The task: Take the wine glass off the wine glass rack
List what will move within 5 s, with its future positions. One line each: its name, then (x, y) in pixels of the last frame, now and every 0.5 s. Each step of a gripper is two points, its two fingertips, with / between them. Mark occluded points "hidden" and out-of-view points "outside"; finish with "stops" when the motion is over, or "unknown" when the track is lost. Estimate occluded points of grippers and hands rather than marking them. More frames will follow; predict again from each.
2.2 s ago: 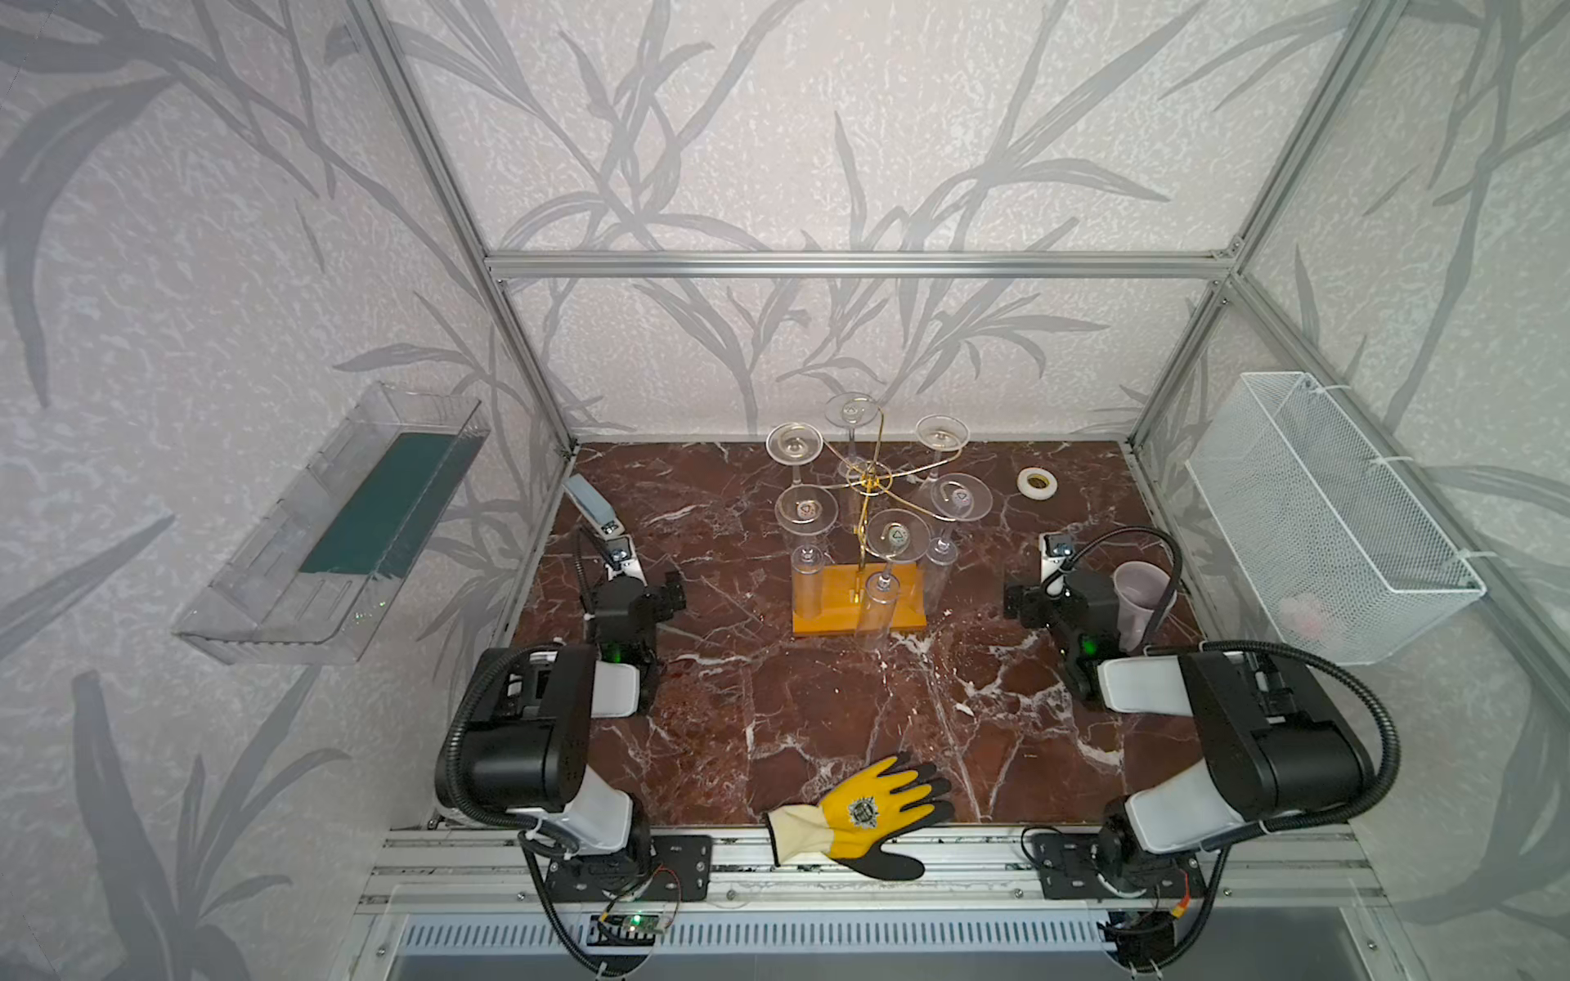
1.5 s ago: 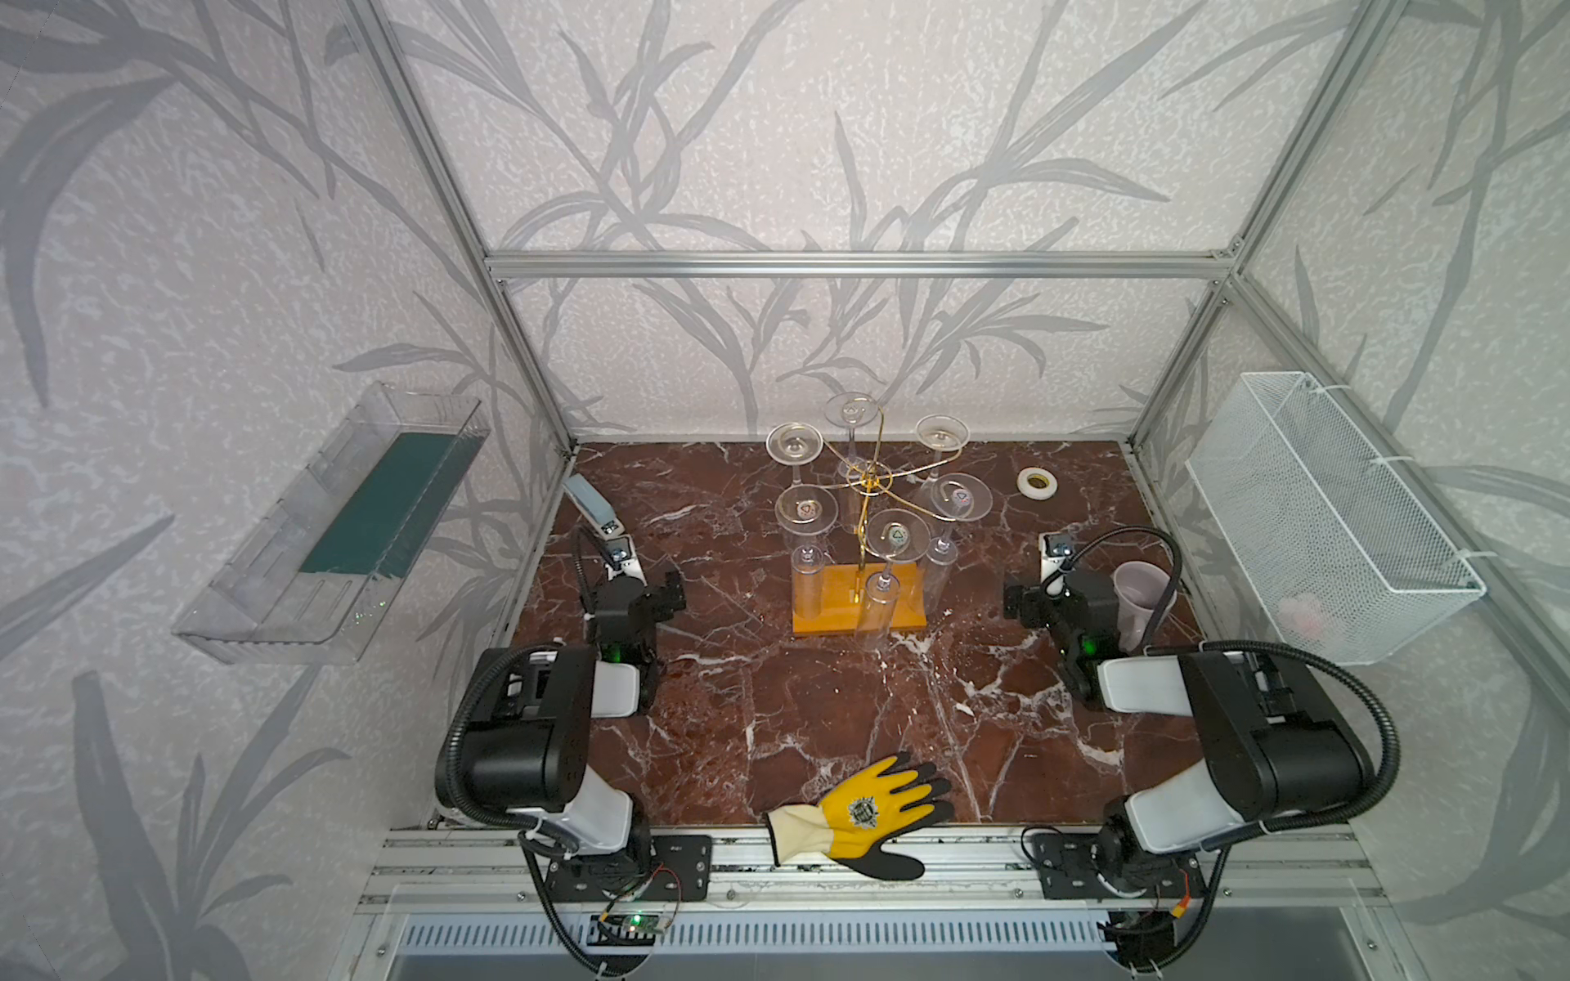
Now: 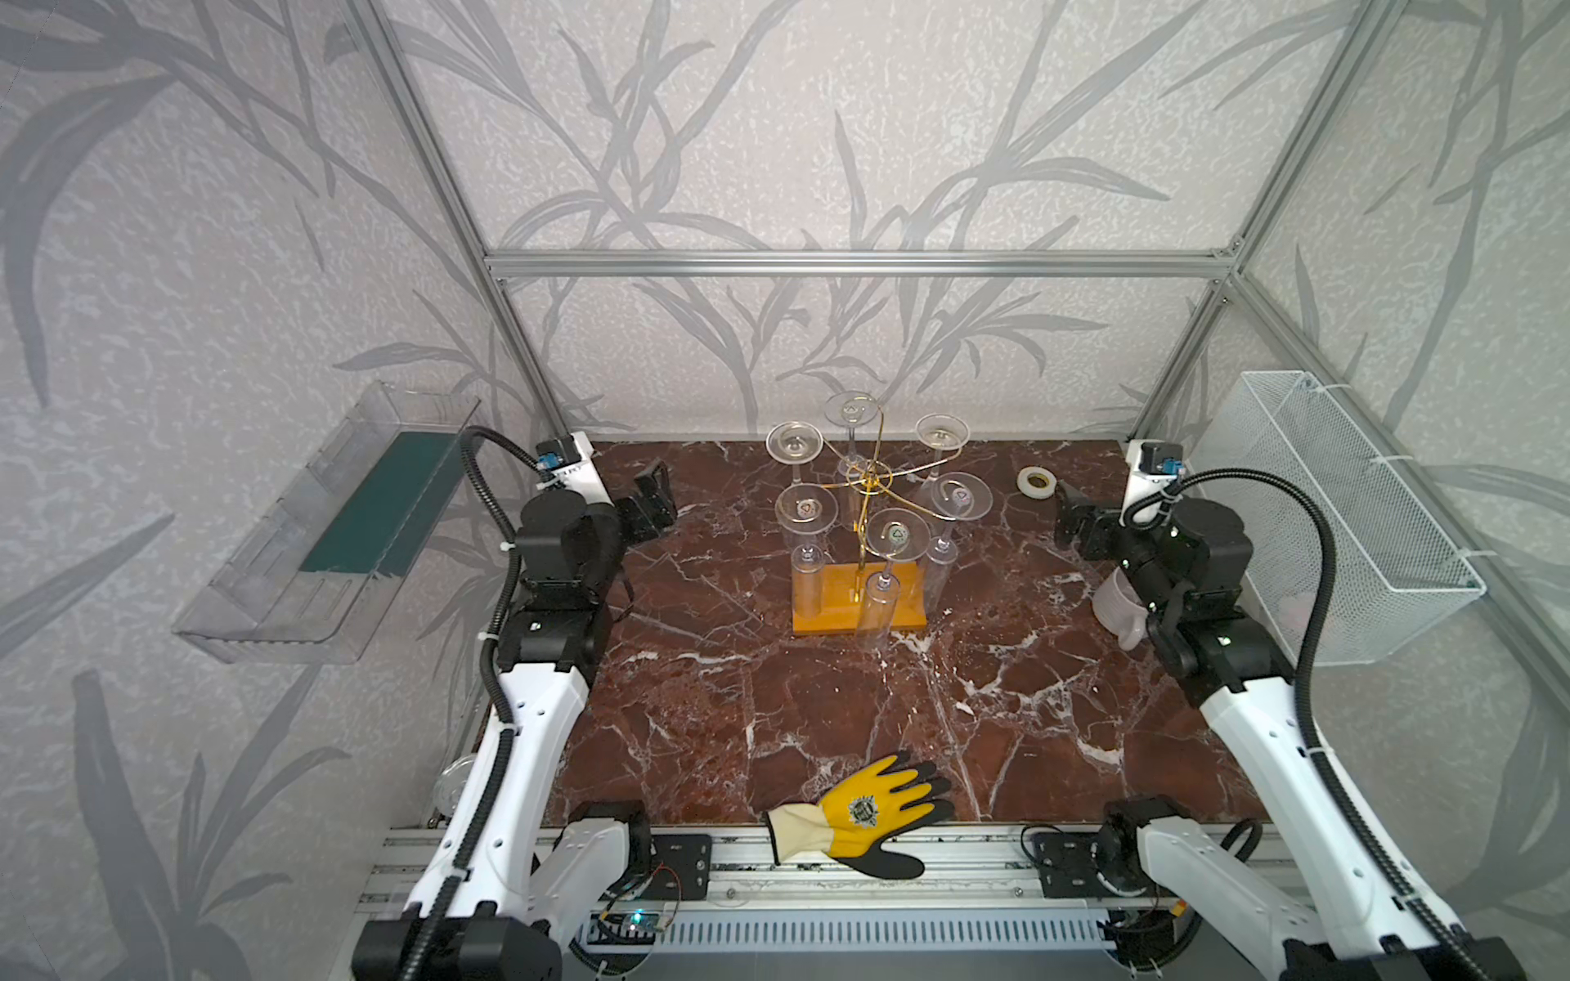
left gripper: (613, 471)/(662, 464) (679, 459)/(714, 461) (738, 439)/(761, 439) (763, 432)/(780, 434) (773, 439)/(780, 444) (771, 441)/(776, 446) (770, 432)/(775, 437) (770, 419)/(775, 424) (779, 422)/(784, 427) (792, 434)/(797, 439) (778, 454)/(782, 459)
right gripper: (1060, 490)/(1109, 488) (1035, 495)/(1077, 493) (1016, 517)/(1052, 515) stops

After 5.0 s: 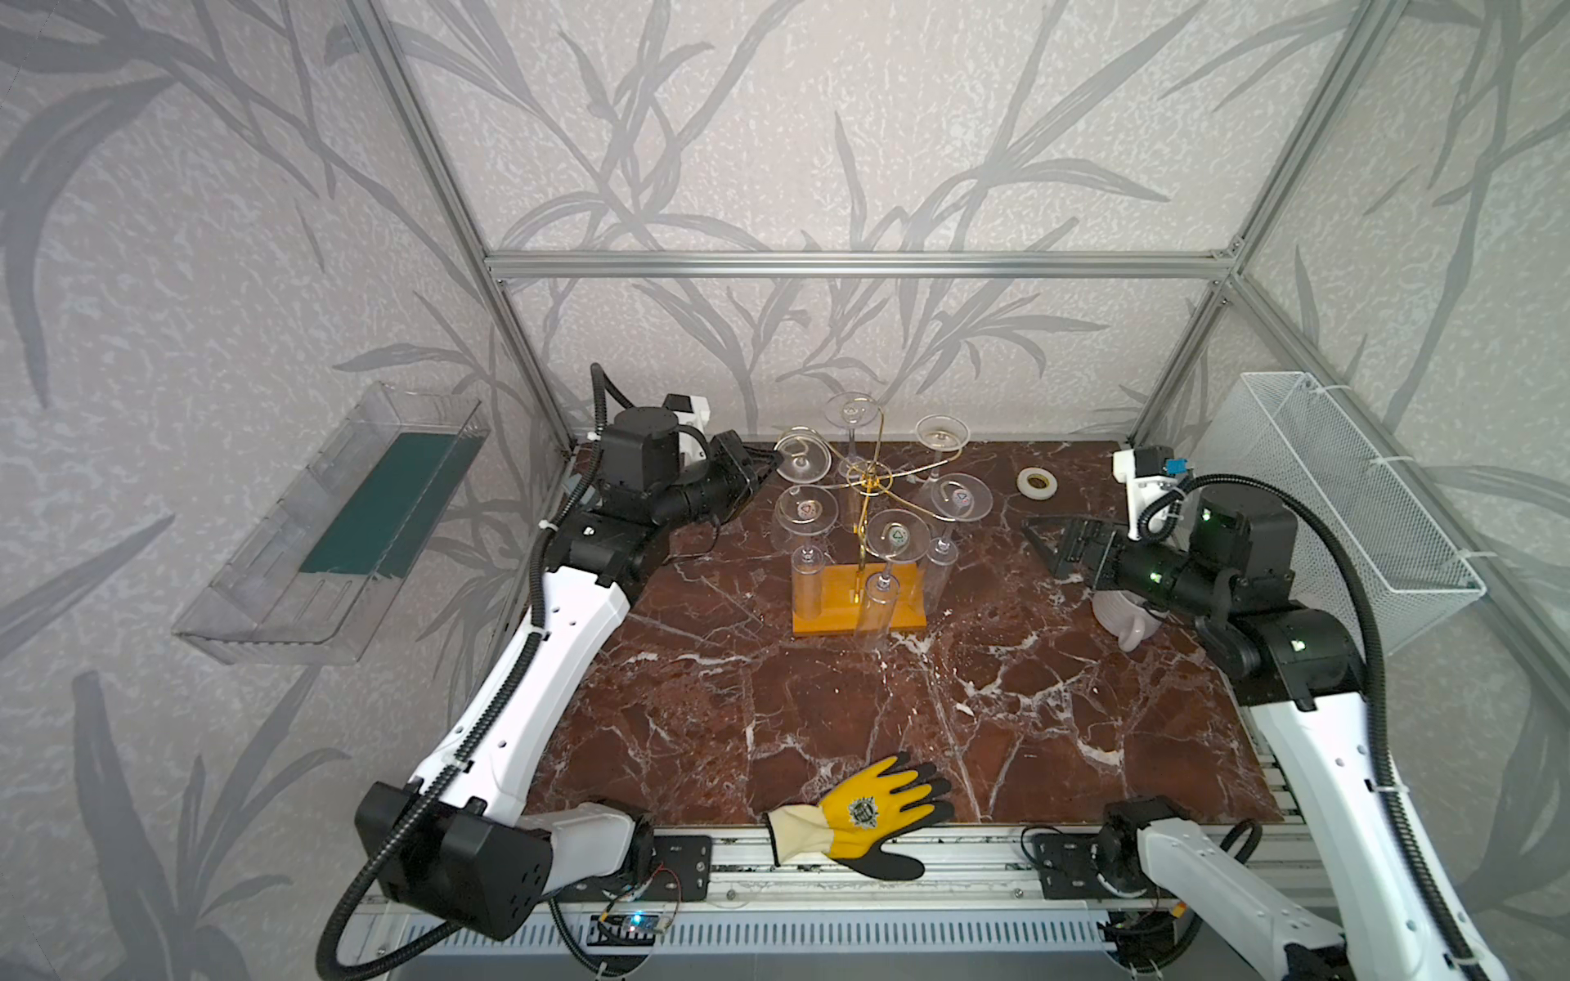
clear champagne flute: (795, 490) (758, 490) (720, 474) (751, 443) (829, 405) (883, 407) (937, 410) (939, 407) (939, 404) (952, 399) (940, 438)
left gripper: (778, 454)/(782, 459) (746, 450)/(751, 455) (723, 445)/(728, 450) (771, 460)/(776, 465) (861, 488)/(868, 493) (898, 509)/(905, 513) (935, 530)/(942, 532) (937, 527)/(945, 530) (904, 506)/(928, 523) (809, 428)/(870, 491) (844, 422)/(901, 460)
right gripper: (1020, 525)/(1057, 517) (1022, 522)/(1059, 515) (1023, 511)/(1060, 504) (1006, 493)/(1039, 484) (976, 473)/(1006, 461) (941, 479)/(970, 460) (905, 486)/(935, 459) (915, 476)/(927, 468) (919, 472)/(926, 467) (933, 466)/(940, 459) (921, 500)/(928, 493)

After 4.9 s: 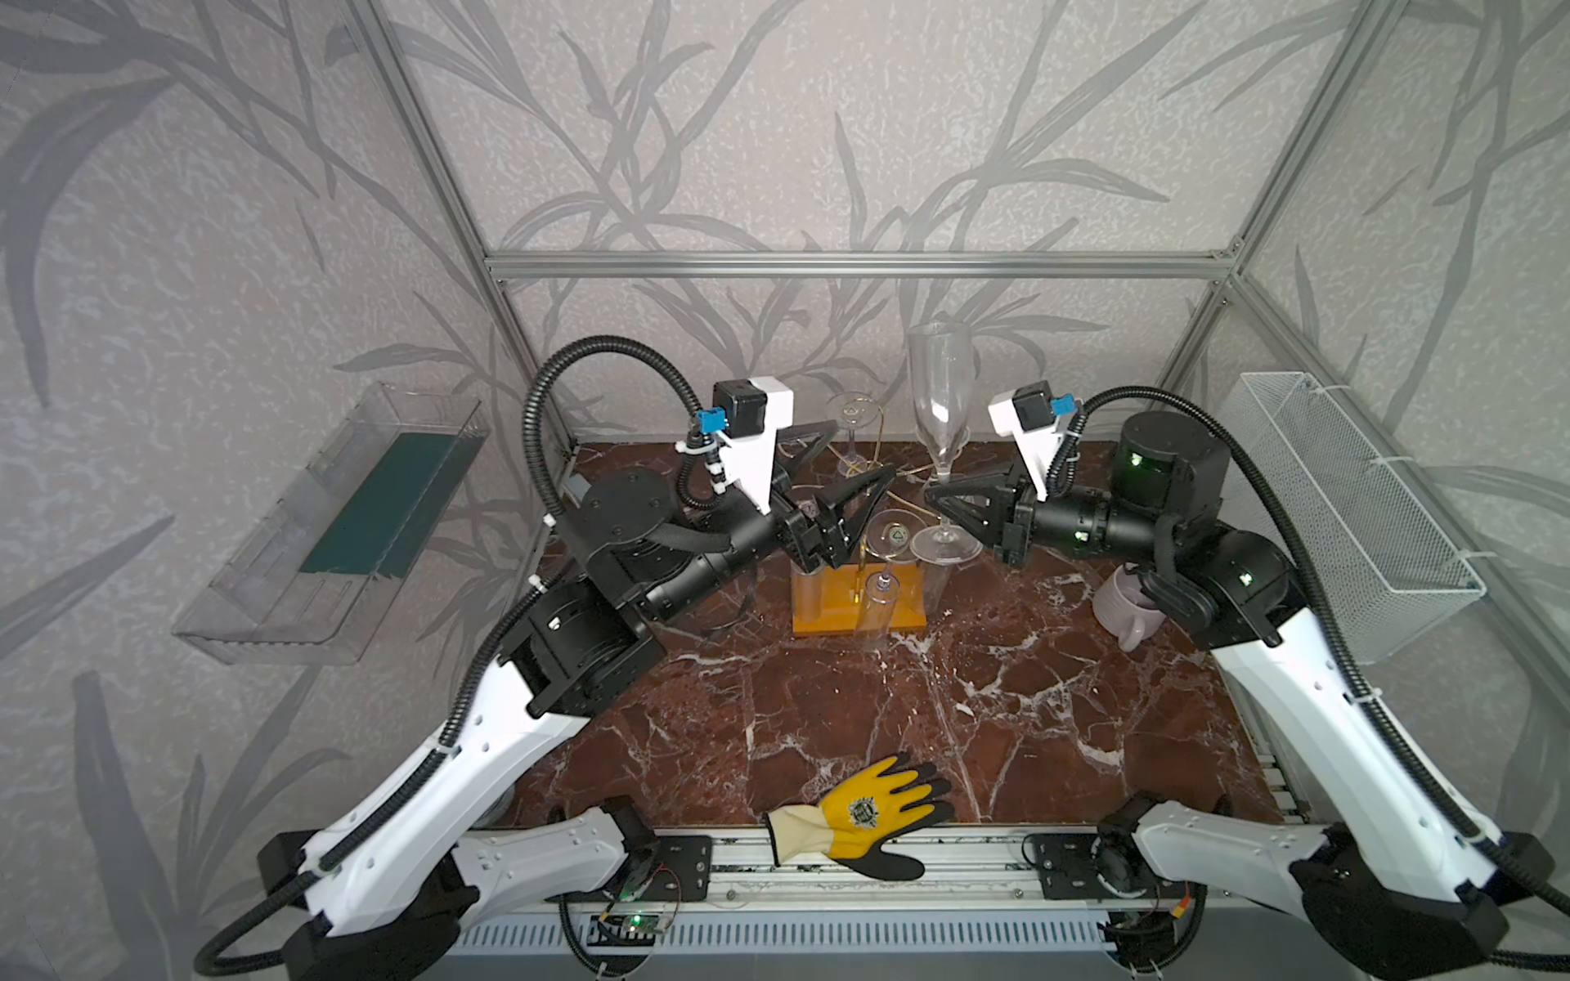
clear champagne flute: (945, 434) (922, 454) (898, 468) (891, 473) (870, 473) (799, 468) (705, 464) (688, 458) (712, 474) stops
left gripper: (836, 424)/(898, 466) (876, 412)/(913, 437) (894, 412)/(927, 430) (902, 412)/(930, 428) (880, 416)/(907, 430) (793, 423)/(834, 431) (675, 427)/(742, 426) (655, 421)/(711, 416) (686, 431)/(730, 429) (695, 454)/(739, 454) (694, 462)/(744, 461)
right gripper: (925, 495)/(932, 488) (905, 520)/(913, 513) (891, 528)/(896, 521) (885, 532)/(892, 522) (892, 531)/(915, 503) (931, 534)/(980, 475) (992, 554)/(1051, 488) (1038, 563)/(1110, 531) (1059, 556)/(1134, 544) stops

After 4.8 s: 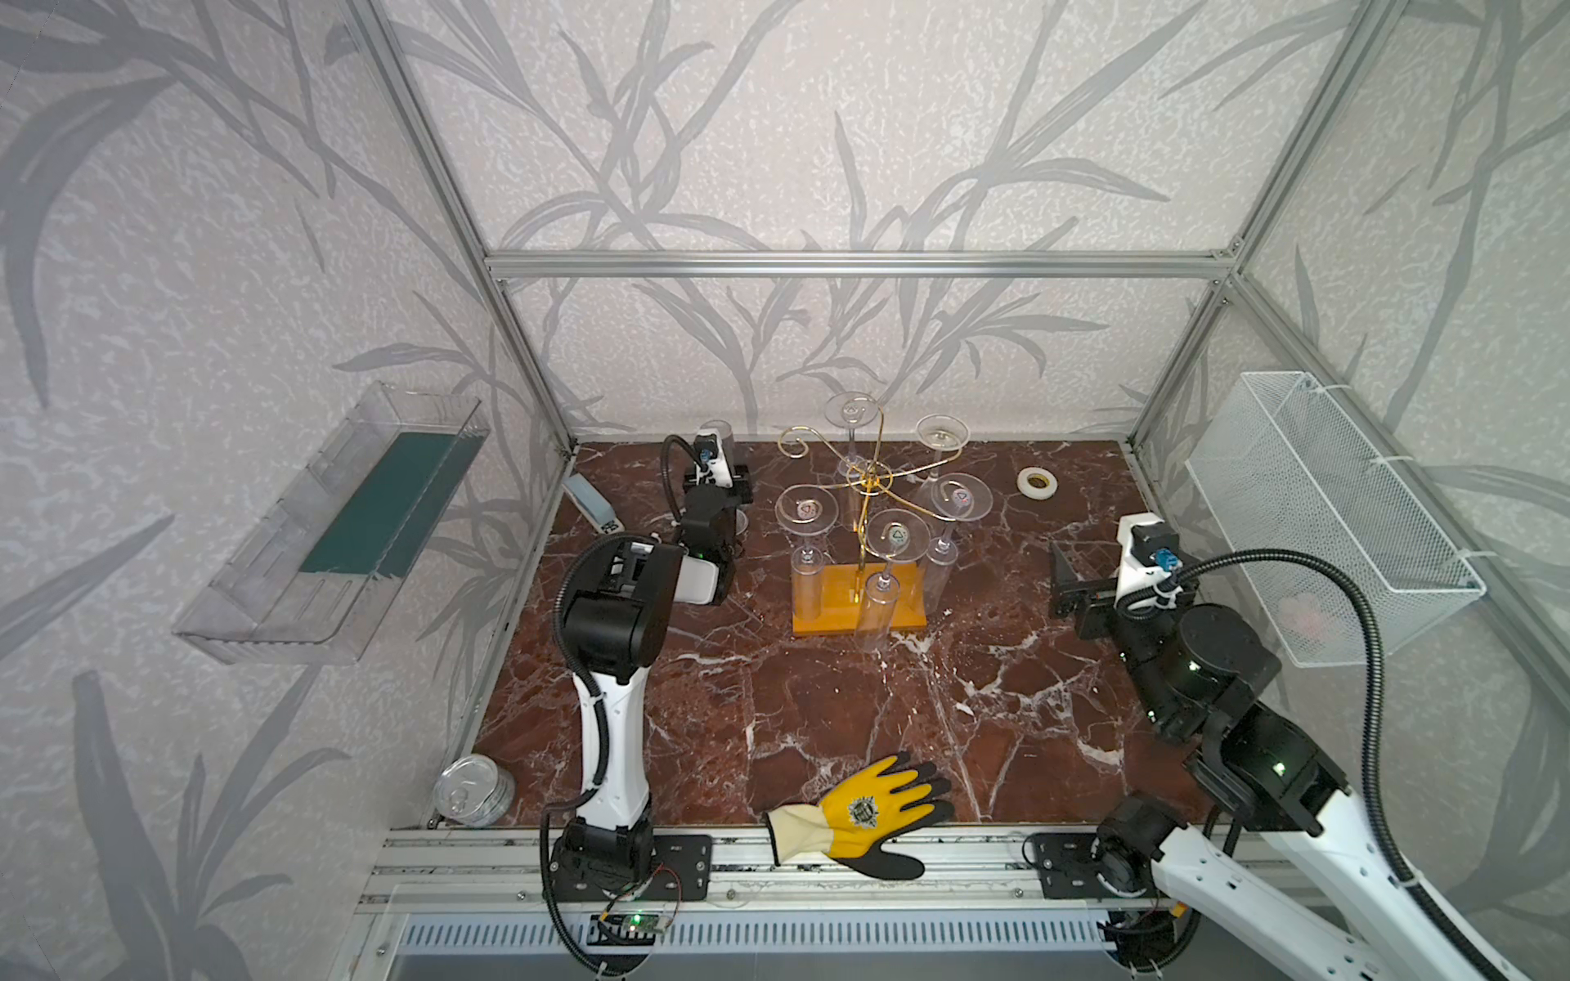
left gripper: (697, 459)/(743, 459) (689, 466)/(746, 465) (678, 473)/(742, 471) (660, 480)/(727, 476) (643, 487)/(711, 482) (651, 497)/(710, 490) (701, 509)/(739, 504) (758, 514)/(783, 515) (791, 516)/(804, 520) stops
right gripper: (1052, 549)/(1126, 542) (1054, 549)/(1128, 542) (1051, 546)/(1123, 539) (1040, 538)/(1109, 533) (1029, 530)/(1095, 526) (1007, 537)/(1065, 529) (985, 554)/(1034, 538) (981, 557)/(1028, 540) (985, 557)/(1032, 539) (990, 556)/(1039, 537) (994, 554)/(1045, 535)

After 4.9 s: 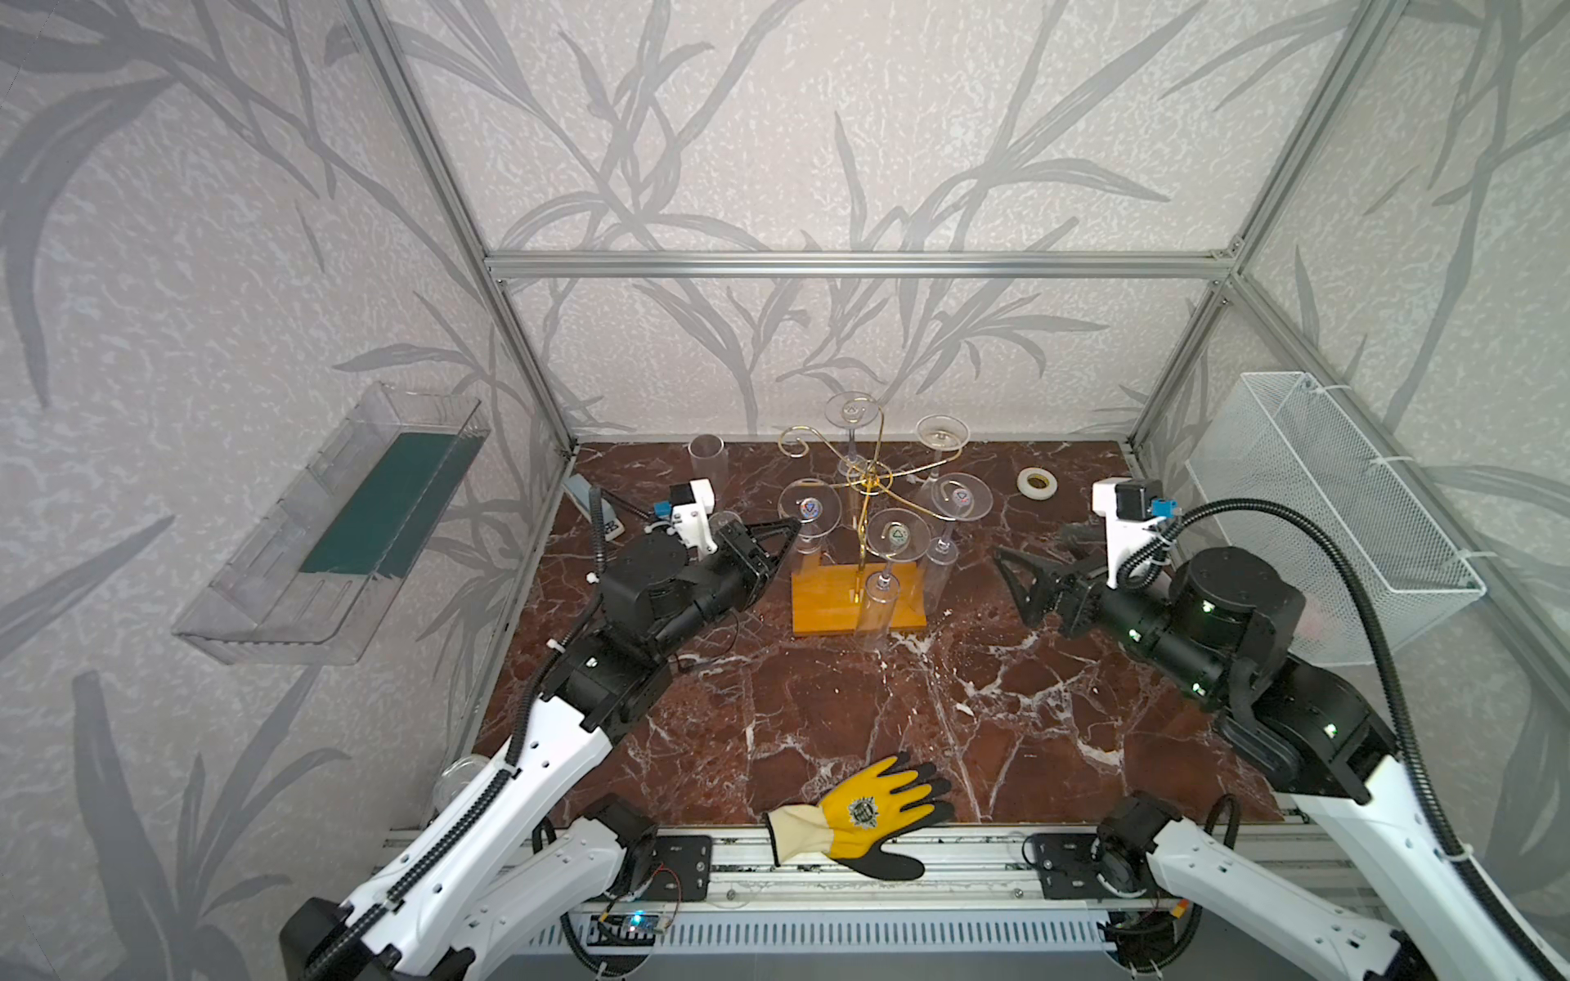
clear straight-sided wine glass: (805, 535) (795, 531) (784, 528) (781, 542) (780, 560) (778, 578) (712, 554) (690, 491) (767, 428) (854, 396) (922, 398)
left gripper: (795, 520)/(802, 525) (789, 512)/(795, 517) (784, 504)/(789, 509) (781, 517)/(786, 522) (780, 535)/(784, 540) (778, 553)/(783, 558) (734, 544)/(739, 549) (730, 497)/(735, 502) (810, 479)/(817, 484) (884, 511)/(892, 516) (921, 529)/(929, 532)
right gripper: (993, 554)/(1045, 535) (995, 554)/(1046, 535) (996, 554)/(1047, 535) (995, 554)/(1047, 535) (995, 554)/(1046, 535) (994, 554)/(1045, 535) (987, 548)/(1040, 529) (985, 532)/(1040, 506) (967, 512)/(1024, 474) (930, 498)/(983, 447) (911, 497)/(952, 449)

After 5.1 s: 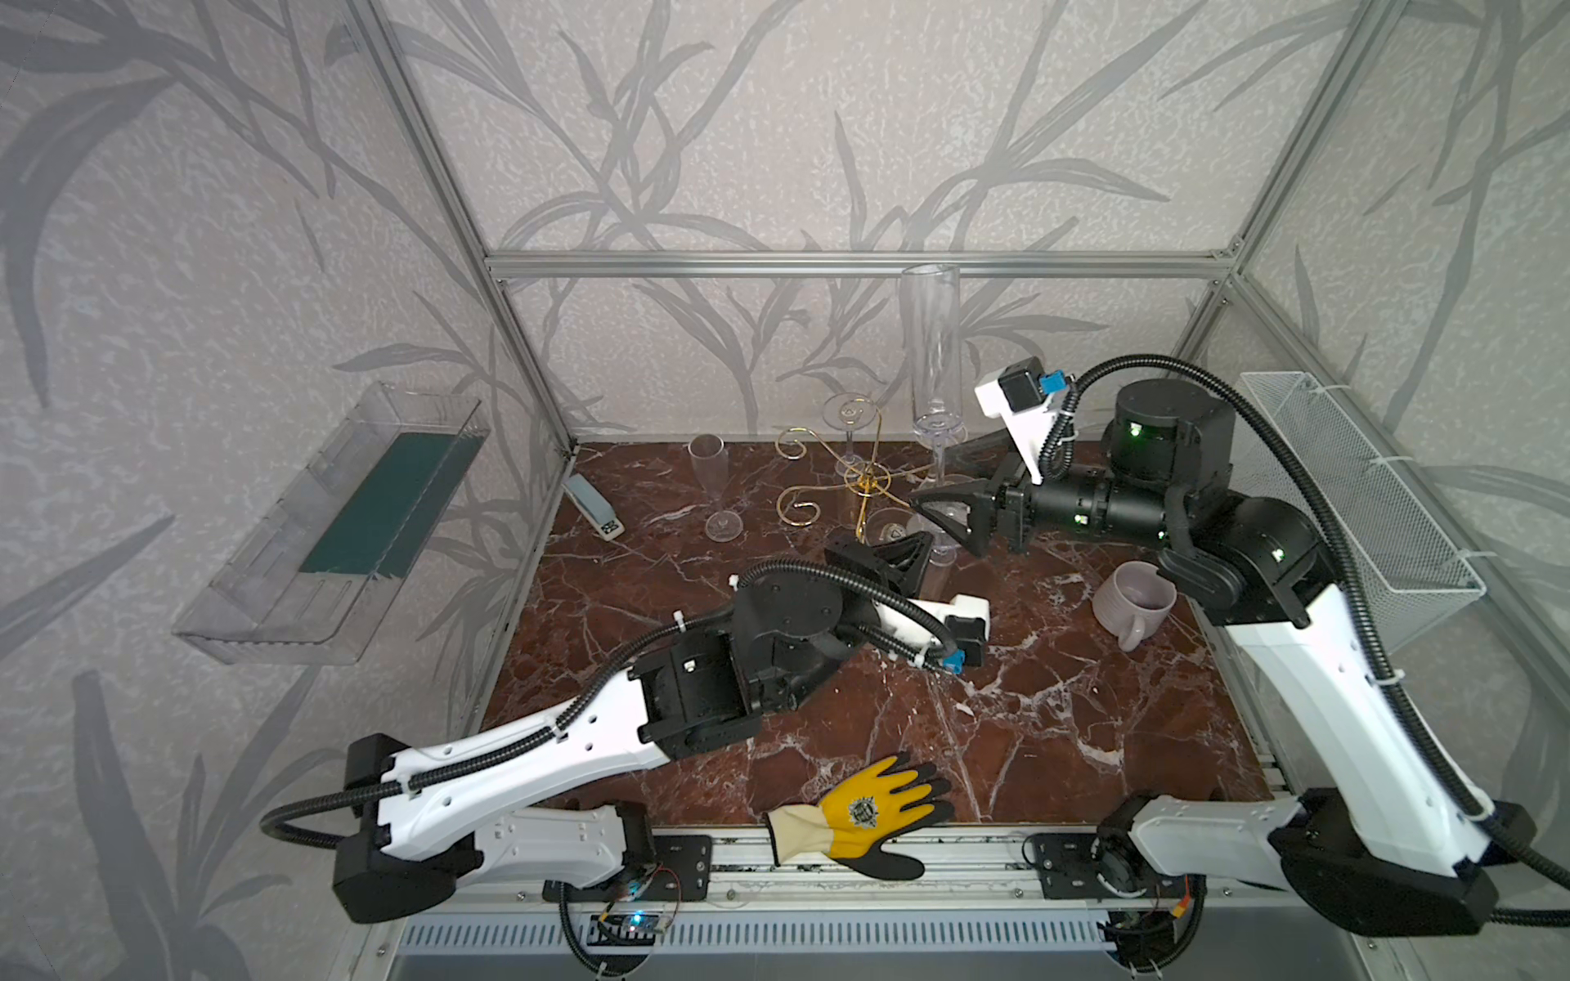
clear straight-sided wine glass: (935, 400) (949, 395) (947, 392) (954, 394) (948, 415) (936, 442) (915, 463) (886, 482) (872, 493) (853, 497) (770, 522)
left gripper: (927, 532)/(935, 535) (935, 527)/(942, 530) (932, 522)/(942, 527) (860, 468)/(902, 506) (833, 414)/(881, 458) (868, 397)/(903, 433) (895, 397)/(922, 431) (901, 393)/(926, 425) (907, 392)/(924, 420) (885, 397)/(904, 427) (790, 424)/(817, 459)
right gripper: (908, 498)/(947, 451) (915, 486)/(939, 461) (920, 481)/(930, 473) (925, 482)/(933, 475) (920, 504)/(927, 496) (912, 531)/(919, 522) (899, 550)/(905, 540) (880, 568)/(885, 558) (868, 579)/(877, 562) (874, 590)/(911, 524) (942, 554)/(993, 471)

